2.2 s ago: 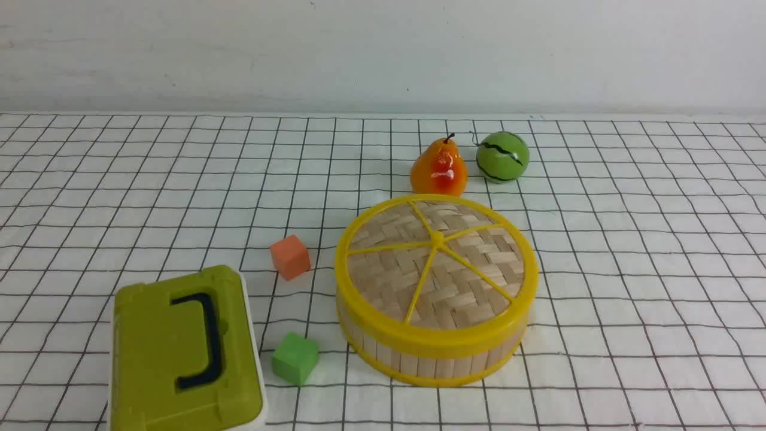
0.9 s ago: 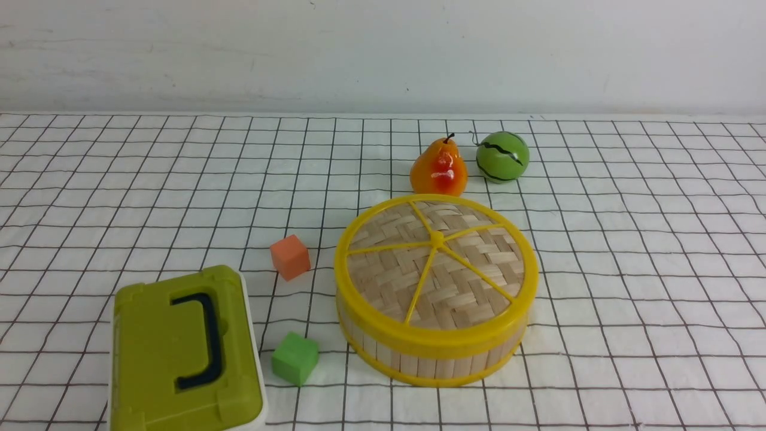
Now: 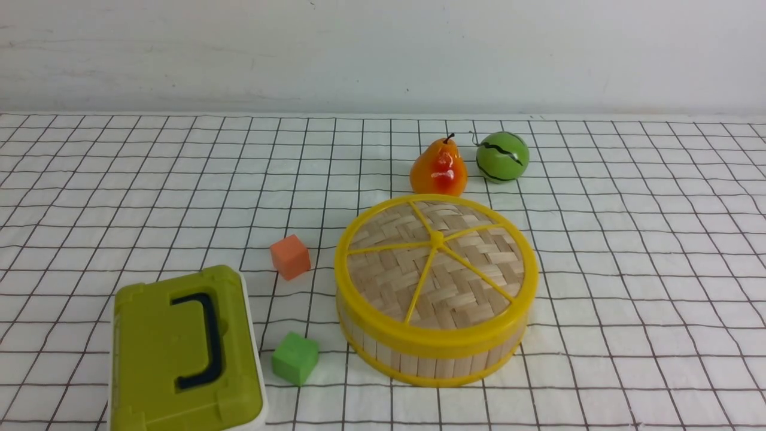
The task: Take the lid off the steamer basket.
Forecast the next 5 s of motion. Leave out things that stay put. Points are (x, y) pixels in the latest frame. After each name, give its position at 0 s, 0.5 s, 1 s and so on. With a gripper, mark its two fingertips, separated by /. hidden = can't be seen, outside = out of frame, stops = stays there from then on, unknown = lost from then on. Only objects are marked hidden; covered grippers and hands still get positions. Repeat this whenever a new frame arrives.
yellow-rimmed woven bamboo steamer lid: (436, 269) (436, 269) (436, 269) (436, 269) (436, 269) (436, 269) (436, 269) (472, 221) (621, 217) (676, 281) (655, 310)
robot's right gripper: outside outside outside (747, 251)/(748, 251) (531, 217)/(532, 216) (421, 215)/(448, 199) (410, 233)/(426, 224) (429, 199)/(439, 194) (625, 115)/(637, 112) (669, 225)/(680, 224) (632, 272)/(643, 272)

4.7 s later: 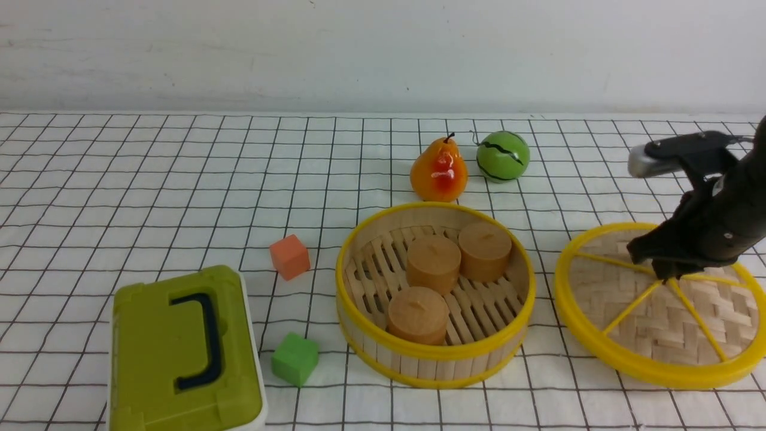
yellow-rimmed woven bamboo steamer lid: (662, 304) (651, 314) stops
robot's right gripper: (649, 247)/(660, 247) (624, 271)/(647, 270) (732, 145)/(754, 145) outside outside outside outside outside stops

